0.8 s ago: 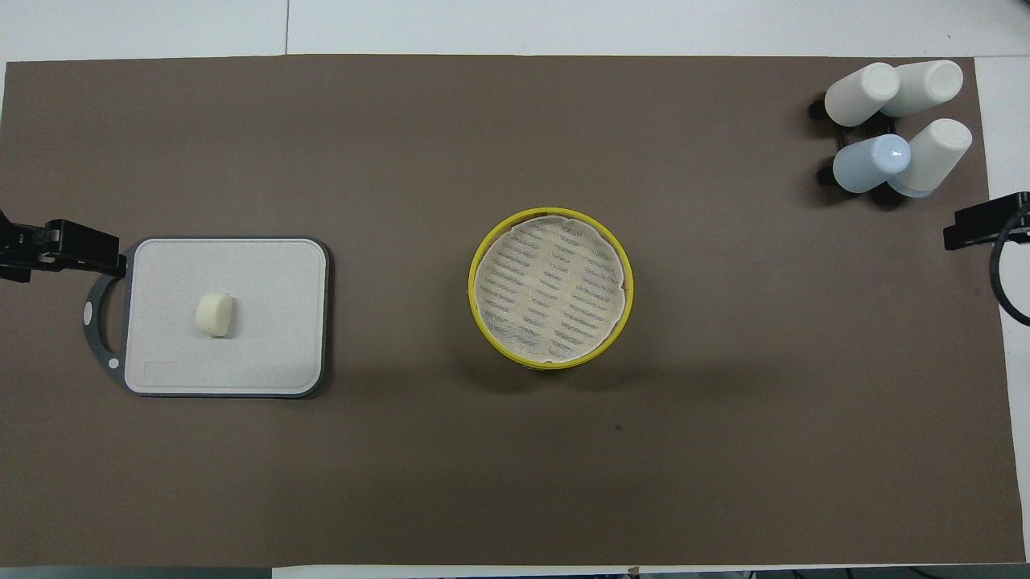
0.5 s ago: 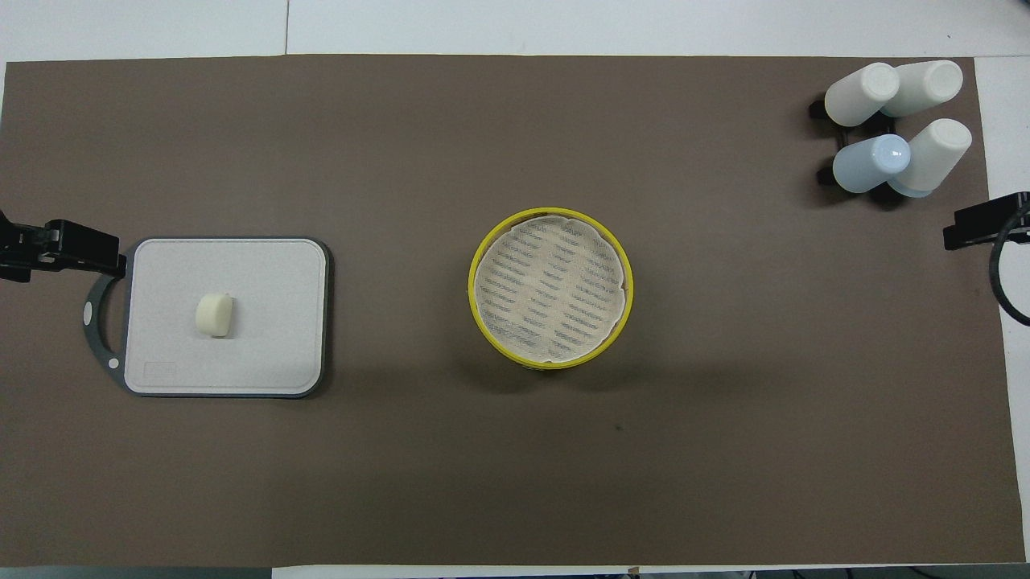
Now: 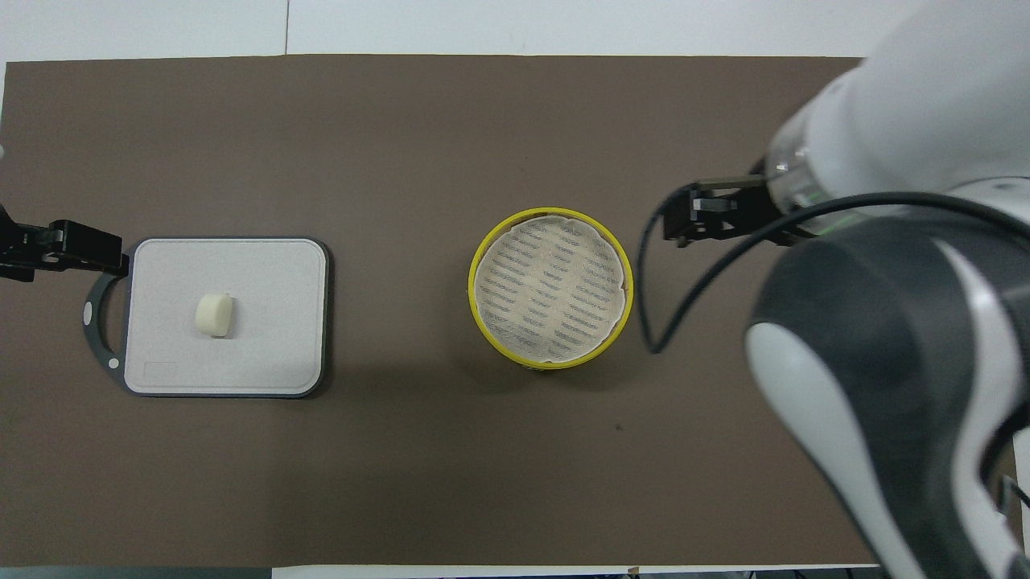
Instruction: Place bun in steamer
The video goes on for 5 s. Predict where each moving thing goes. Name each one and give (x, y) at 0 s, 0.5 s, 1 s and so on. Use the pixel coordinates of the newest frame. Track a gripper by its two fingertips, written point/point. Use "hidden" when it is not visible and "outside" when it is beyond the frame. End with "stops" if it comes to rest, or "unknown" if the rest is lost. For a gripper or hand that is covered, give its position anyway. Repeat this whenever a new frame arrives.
white bun: (214, 315) (214, 315) (214, 315) (217, 315) (200, 305) (187, 283) (232, 266) hidden hidden hidden hidden
yellow-rimmed steamer lid: (550, 288) (550, 288) (550, 288) (550, 288) (550, 288) (565, 286) (642, 251) (845, 207) (889, 210) (886, 214) (745, 242)
robot's left gripper: (118, 265)/(28, 271) (194, 301)/(127, 300) (240, 315)/(183, 313) (232, 314)/(202, 313) (217, 307)/(203, 307) (183, 272)/(166, 273) (299, 253)/(280, 258) (501, 287)/(485, 293) (542, 299)/(526, 305) (551, 288)/(509, 306) (460, 247)/(396, 276)
robot's right gripper: (775, 234)/(684, 236) (514, 266)/(439, 267) (512, 297)/(447, 300) (503, 312)/(441, 317) (485, 310)/(456, 312) (479, 302)/(473, 303) (620, 237)/(613, 238) (797, 218)/(789, 220) (810, 235)/(803, 238) (804, 240)/(797, 242) (740, 228)/(733, 230)

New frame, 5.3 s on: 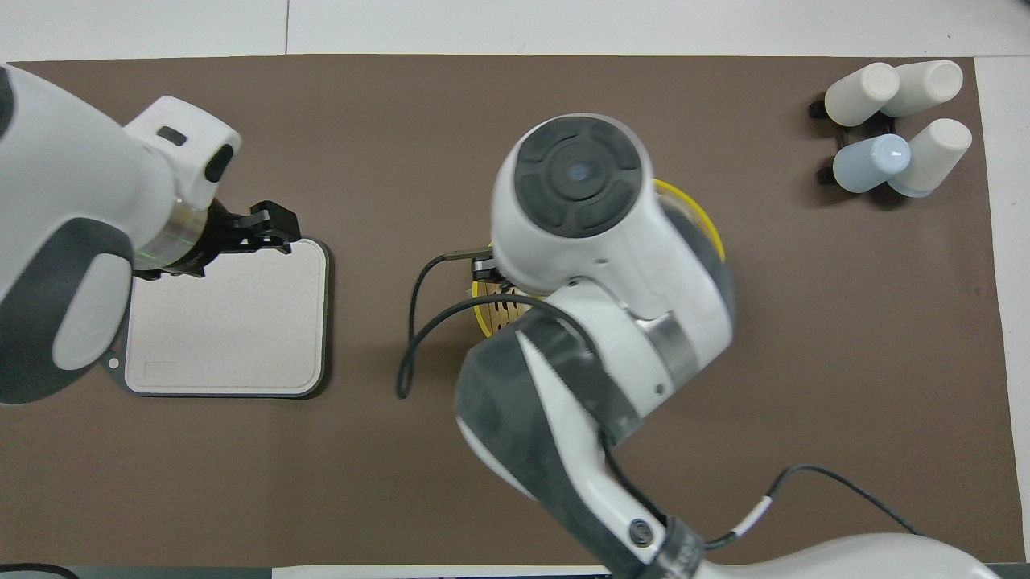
yellow-rimmed steamer lid: (633, 265) (552, 290) (559, 295) (552, 287) stops
robot's left gripper: (294, 243)/(215, 266) (160, 264)/(72, 277) (147, 277)/(57, 290) (150, 268)/(61, 282) (163, 266)/(75, 278) (159, 262)/(71, 273) (153, 257)/(65, 266) stops
robot's right gripper: (549, 272)/(541, 273) (474, 290)/(468, 290) (483, 297)/(476, 297) (474, 288)/(468, 288) (474, 289)/(466, 290) (517, 270)/(456, 268) (772, 249)/(682, 236) (924, 286)/(822, 291) (929, 268)/(836, 270) (927, 264)/(834, 269) (960, 254)/(866, 254)

